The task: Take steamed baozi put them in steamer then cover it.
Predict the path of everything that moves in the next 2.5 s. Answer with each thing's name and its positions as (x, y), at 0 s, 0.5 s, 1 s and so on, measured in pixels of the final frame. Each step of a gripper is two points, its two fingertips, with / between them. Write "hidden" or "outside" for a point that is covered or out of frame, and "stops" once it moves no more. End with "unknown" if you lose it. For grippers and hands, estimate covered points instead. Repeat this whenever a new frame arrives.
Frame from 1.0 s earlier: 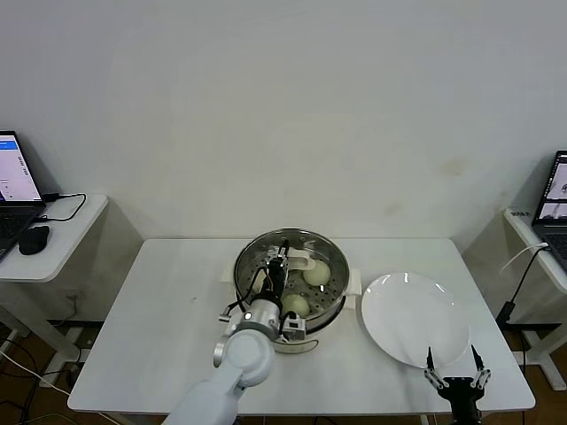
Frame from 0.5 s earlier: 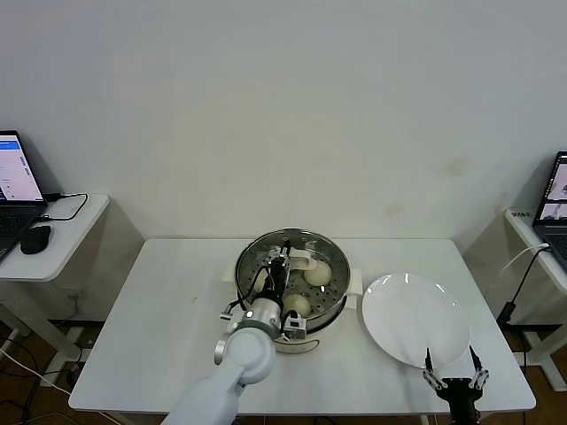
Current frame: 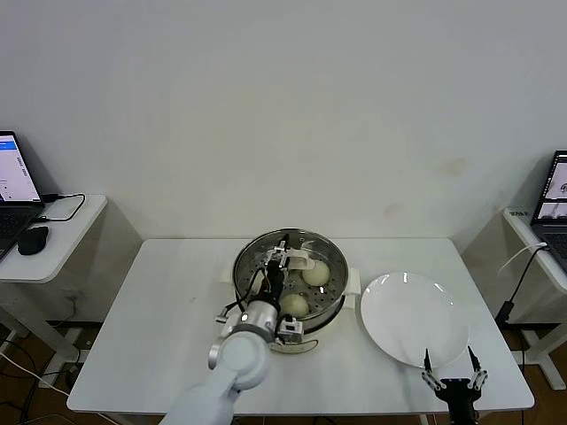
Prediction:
robot's left gripper: (290, 233)/(292, 247) (263, 241)/(275, 268) (182, 286)/(221, 302) (156, 336)/(197, 337) (145, 348)/(185, 346) (145, 355)/(186, 354)
robot's right gripper: (468, 347)/(428, 348) (466, 347)/(426, 348) (457, 344)/(417, 346) (448, 345)/(408, 349) (439, 348)/(400, 353) (436, 349)/(397, 354)

